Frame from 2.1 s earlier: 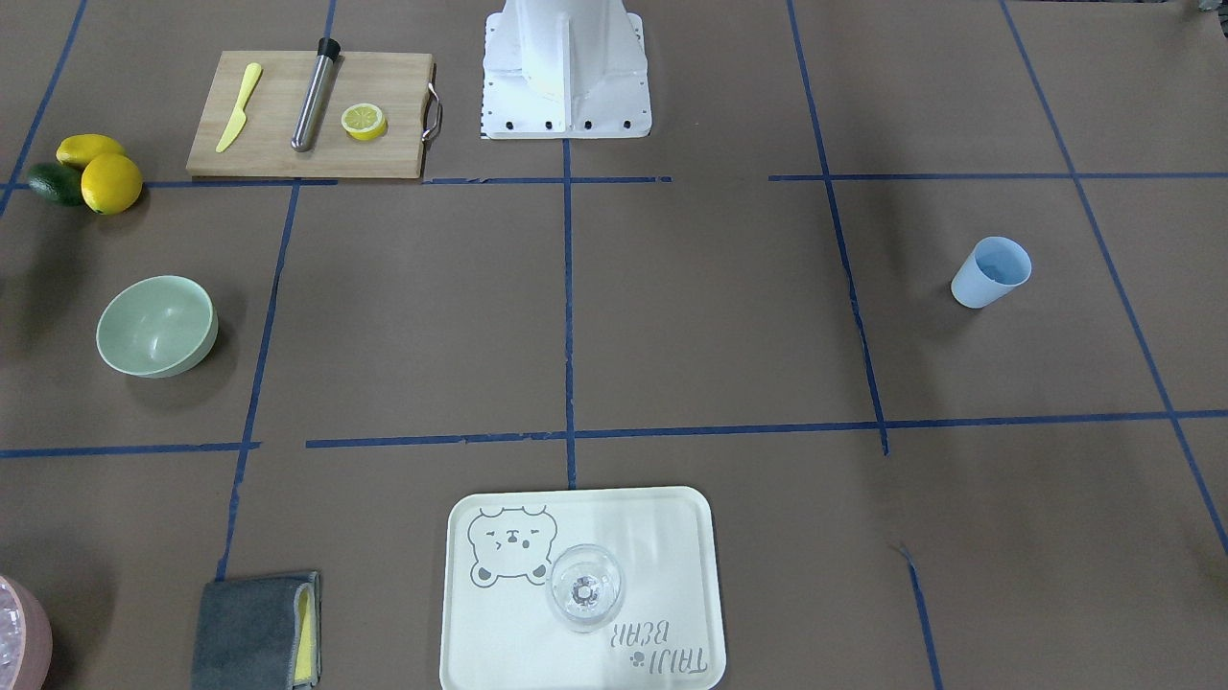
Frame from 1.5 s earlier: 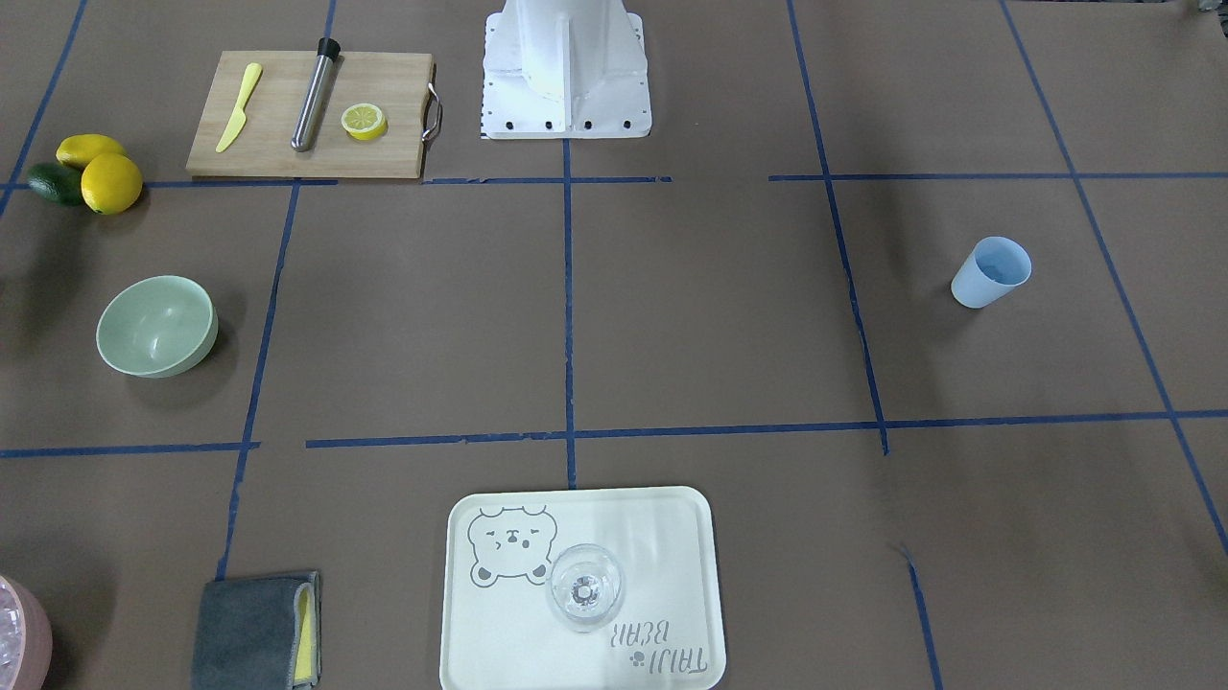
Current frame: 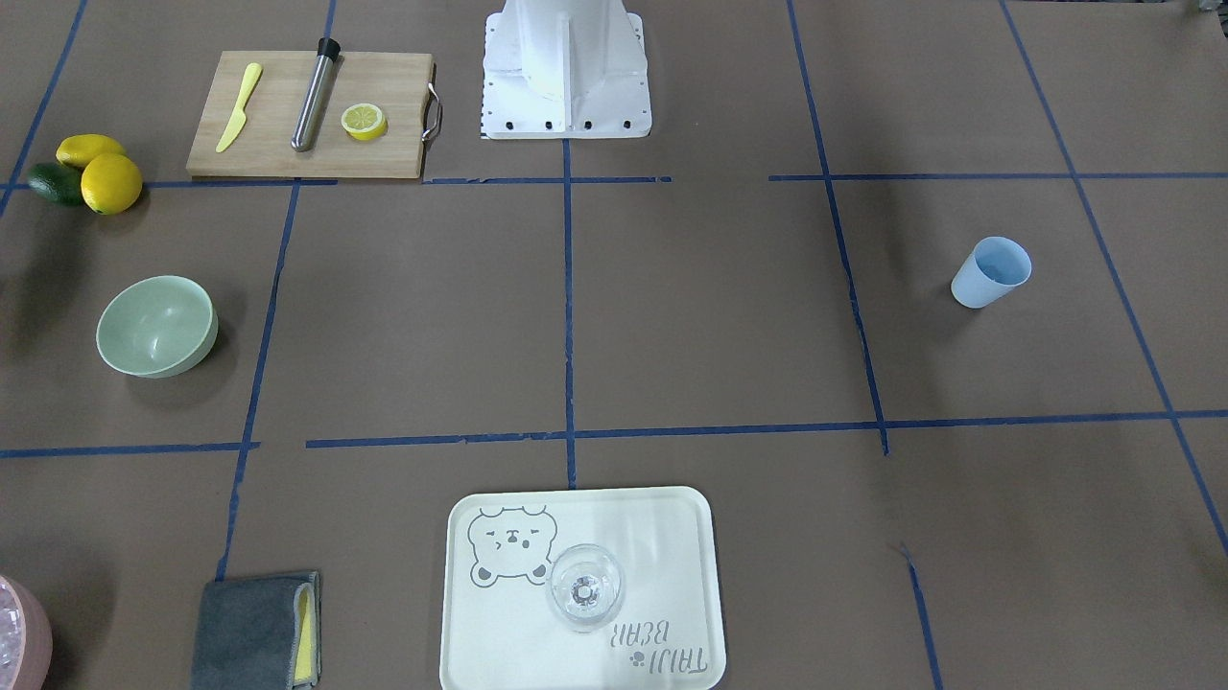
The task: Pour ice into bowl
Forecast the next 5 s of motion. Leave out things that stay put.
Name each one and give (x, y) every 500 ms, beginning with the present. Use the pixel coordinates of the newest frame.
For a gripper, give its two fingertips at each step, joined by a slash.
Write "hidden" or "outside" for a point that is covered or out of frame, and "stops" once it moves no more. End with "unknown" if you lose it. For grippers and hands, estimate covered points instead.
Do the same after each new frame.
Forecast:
green bowl: (157, 326) (157, 326) (157, 326) (160, 325) (175, 318) (189, 312) (224, 304) (382, 288) (540, 271) (642, 262) (641, 267)
robot's right gripper: outside outside (60, 325)/outside (144, 334)/(80, 341) (152, 332)/(102, 337) (129, 324)/(126, 324) (184, 317)/(180, 317) (350, 309)/(347, 309) (538, 270)/(535, 270) (602, 260)/(599, 259) (599, 263)/(596, 263)

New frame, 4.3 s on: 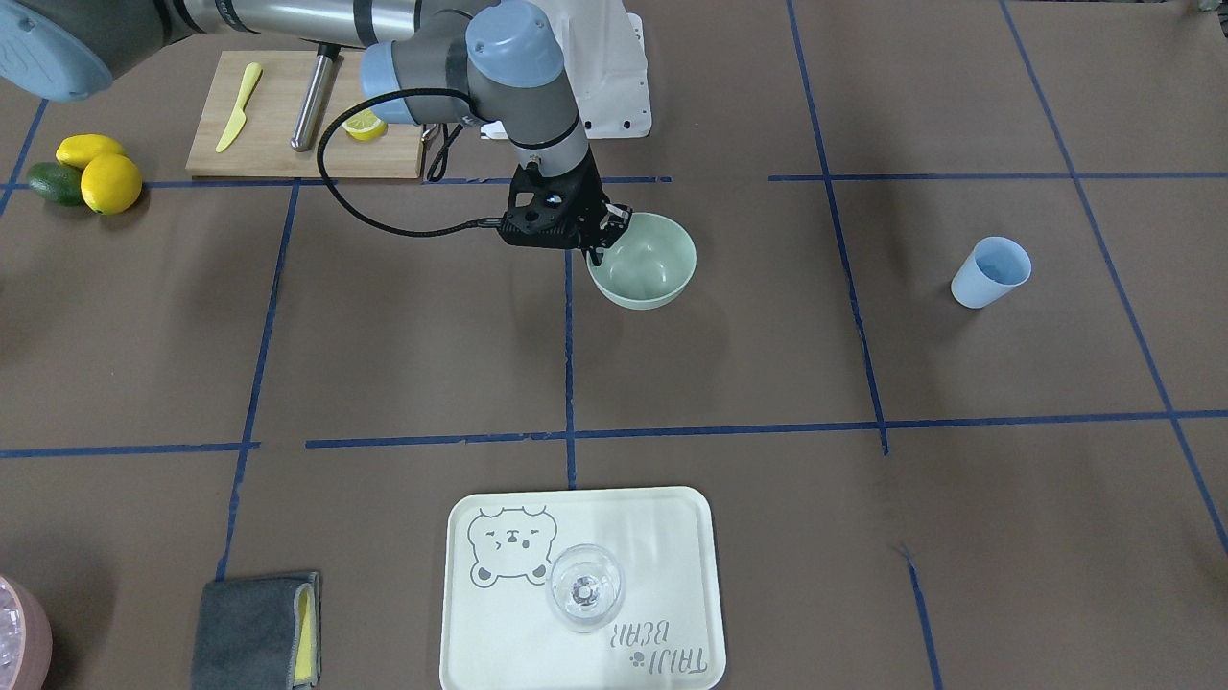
robot's left gripper: outside outside outside outside outside/(1226, 250) (1187, 277)/(1118, 258) (1135, 253)/(1069, 238) (1091, 249)/(1029, 237) (1066, 234)/(1000, 226) (1032, 228)/(968, 222) (1013, 233)/(953, 230)
robot's right gripper: (597, 260)/(594, 260) (601, 261)/(598, 261) (603, 264)/(591, 263) (617, 263)/(579, 258) (533, 267)/(469, 260) (407, 301)/(343, 293) (387, 304)/(324, 298) stops

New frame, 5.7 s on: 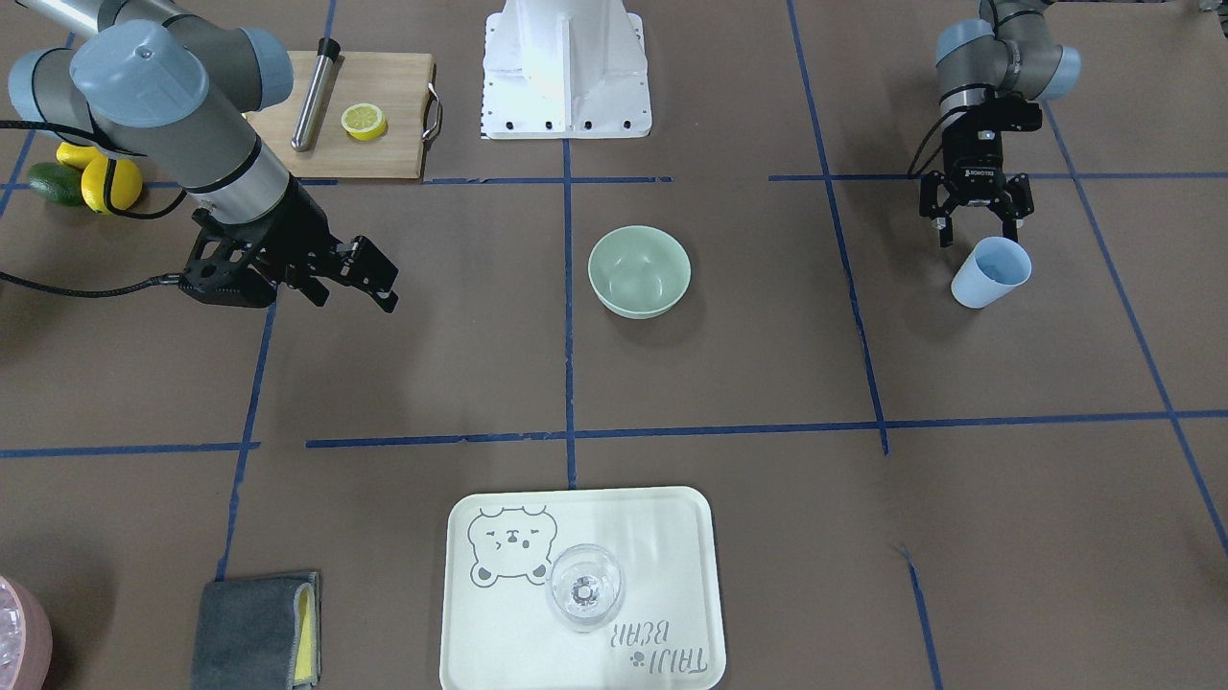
light blue cup: (990, 272) (990, 272) (993, 273) (995, 274) (996, 274) (998, 274) (1001, 274) (965, 270) (901, 264) (838, 258) (791, 256)
clear ice cubes: hidden hidden hidden hidden hidden hidden hidden hidden hidden (819, 266) (788, 265)
robot's left gripper: (1009, 248)/(949, 247) (1007, 252)/(947, 251) (1018, 261)/(958, 262) (1023, 271)/(964, 273) (1018, 285)/(958, 289) (1029, 292)/(969, 298) (1022, 297)/(974, 302) (999, 303)/(952, 302) (913, 312)/(861, 302) (848, 296)/(796, 280) (797, 283)/(745, 268)

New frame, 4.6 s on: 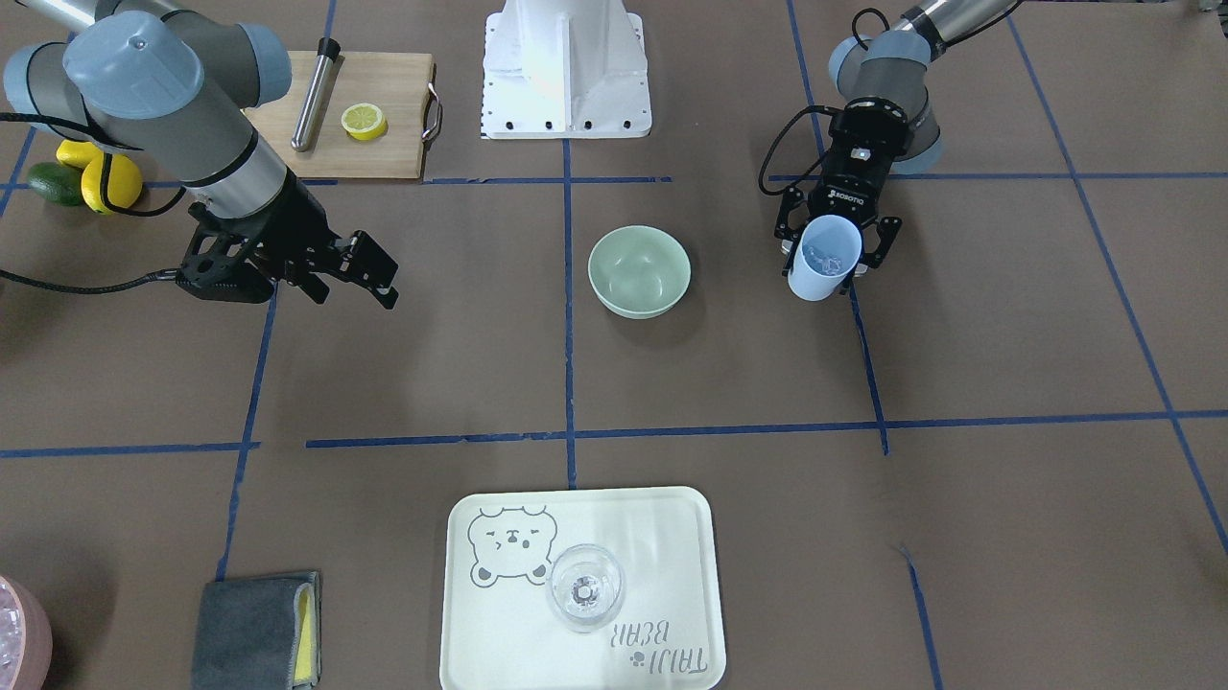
light blue cup: (825, 257) (782, 256) (741, 252) (705, 242) (696, 242) (689, 243) (683, 242) (679, 238) (683, 238) (687, 238) (693, 237)
clear ice cubes: (819, 266) (780, 265) (754, 264) hidden hidden hidden hidden hidden hidden (641, 293) (640, 291)
robot's left gripper: (837, 291)/(785, 274) (790, 282)/(739, 269) (762, 284)/(721, 277) (717, 269)/(690, 265) (698, 264)/(685, 263) (684, 266)/(683, 266) (676, 259)/(687, 261) (673, 258)/(690, 260) (680, 255)/(697, 261) stops

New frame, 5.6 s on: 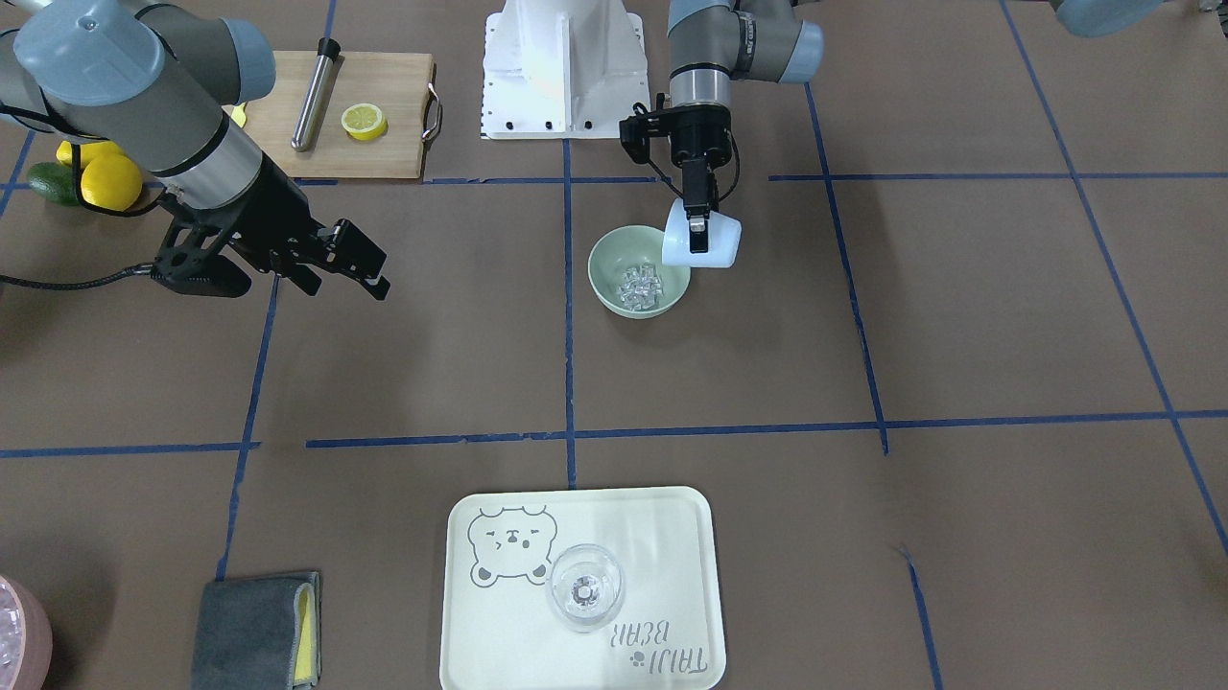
light blue cup: (700, 236) (743, 239) (814, 238) (889, 236) (962, 238) (999, 246) (1006, 258) (1011, 269) (1010, 278) stops
robot's left gripper: (699, 253)/(707, 263) (756, 258)/(741, 268) (844, 258)/(802, 267) (910, 259)/(860, 267) (996, 263)/(948, 265) (1016, 265)/(969, 266) (1031, 276)/(984, 278) (1033, 295)/(985, 299) (1030, 304)/(983, 308) stops
robot's right gripper: (384, 294)/(321, 290) (386, 285)/(323, 282) (373, 290)/(310, 286) (307, 310)/(243, 304) (299, 311)/(234, 305) (300, 310)/(235, 305) (302, 308)/(237, 303) (303, 305)/(238, 300) stops

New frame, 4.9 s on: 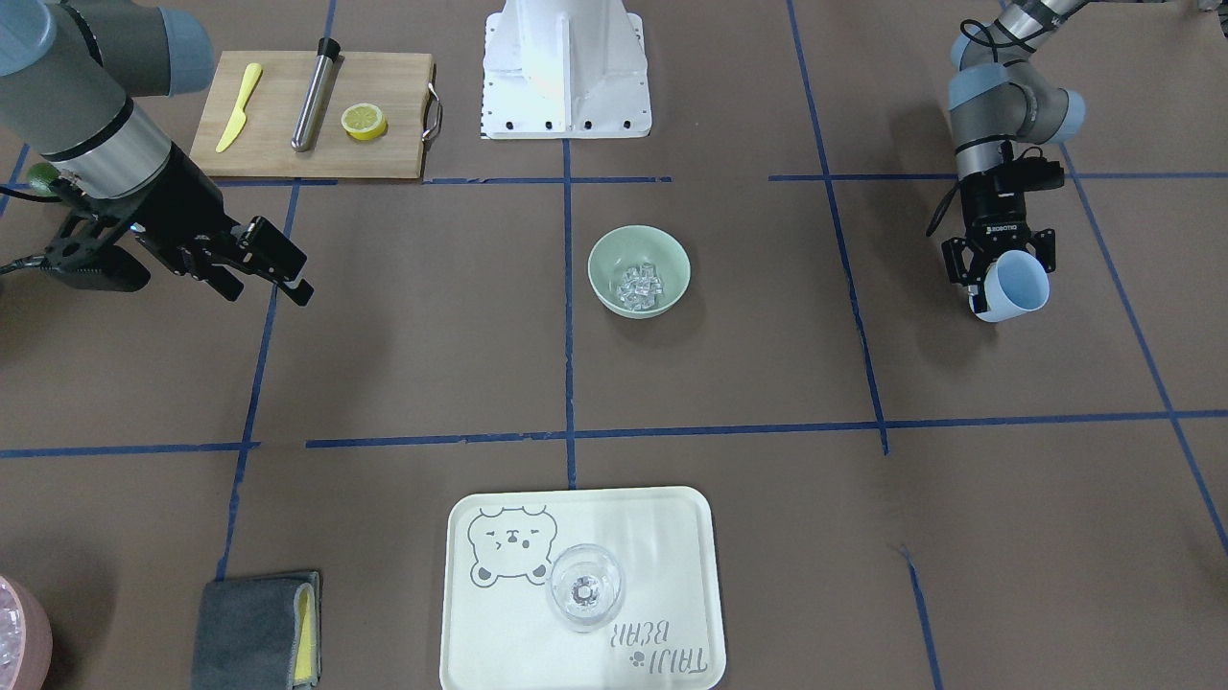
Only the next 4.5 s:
robot's left gripper: (1031, 310)/(984, 314) (1033, 305)/(973, 309) (1029, 294)/(962, 290) (1039, 287)/(971, 282) (1037, 280)/(972, 270) (1038, 252)/(976, 237) (1043, 219)/(986, 198) (1111, 233)/(1048, 211) (1212, 297)/(1135, 278) outside/(1205, 304)
robot's right gripper: (307, 300)/(242, 296) (310, 293)/(247, 289) (315, 290)/(252, 285) (320, 286)/(257, 281) (324, 278)/(262, 273) (330, 275)/(268, 271) (382, 260)/(319, 258) (467, 236)/(406, 234) (548, 207)/(484, 204) (604, 237)/(542, 232)

